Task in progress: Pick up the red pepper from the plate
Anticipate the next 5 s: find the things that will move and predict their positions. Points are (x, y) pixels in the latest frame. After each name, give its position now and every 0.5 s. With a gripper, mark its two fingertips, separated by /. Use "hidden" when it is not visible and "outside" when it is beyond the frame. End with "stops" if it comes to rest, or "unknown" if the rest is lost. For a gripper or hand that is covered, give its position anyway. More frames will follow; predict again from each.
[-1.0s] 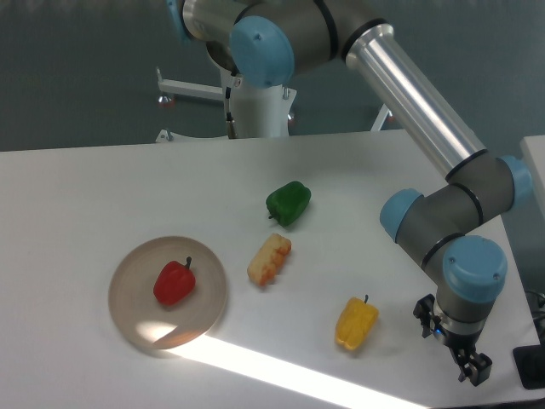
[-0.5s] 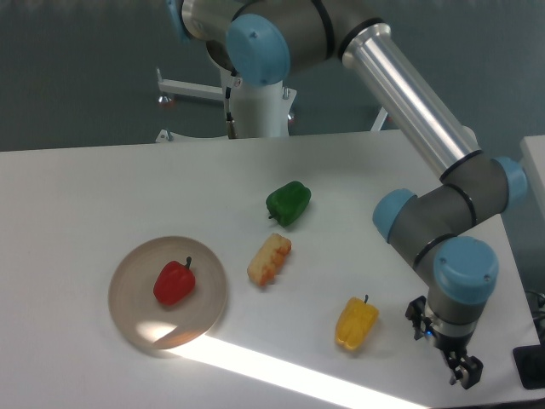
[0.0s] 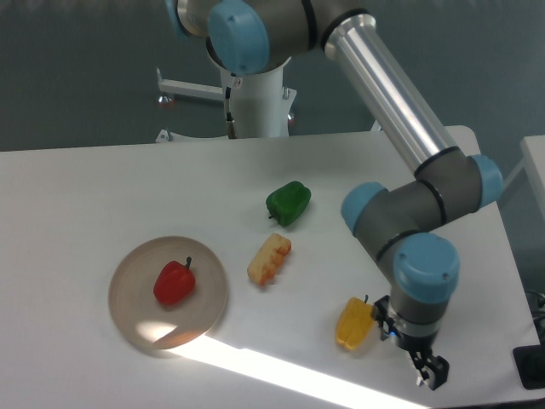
gripper: (425, 382)/(390, 339) (353, 359)/(315, 322) (263, 317)/(229, 283) (212, 289)/(177, 259) (198, 284)/(163, 257) (194, 284)/(160, 257) (190, 287)/(156, 261) (187, 288)/(154, 262) (191, 288)/(158, 262) (192, 289)/(159, 264) (188, 288)/(163, 268)

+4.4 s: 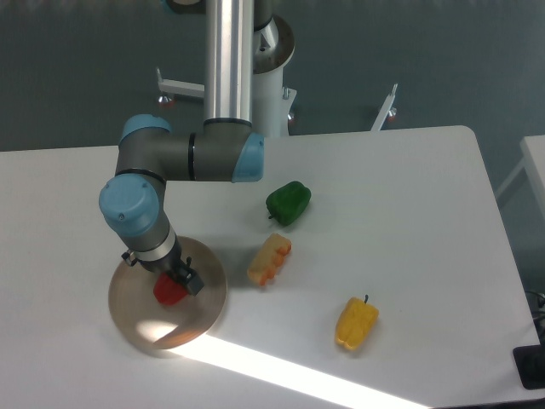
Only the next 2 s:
red pepper: (175, 284) (174, 283) (173, 282) (185, 279) (240, 270)
gripper: (191, 288)/(158, 262) (189, 288)/(163, 268) (185, 287)/(164, 270) (188, 284)/(168, 266) (253, 274)/(232, 254)

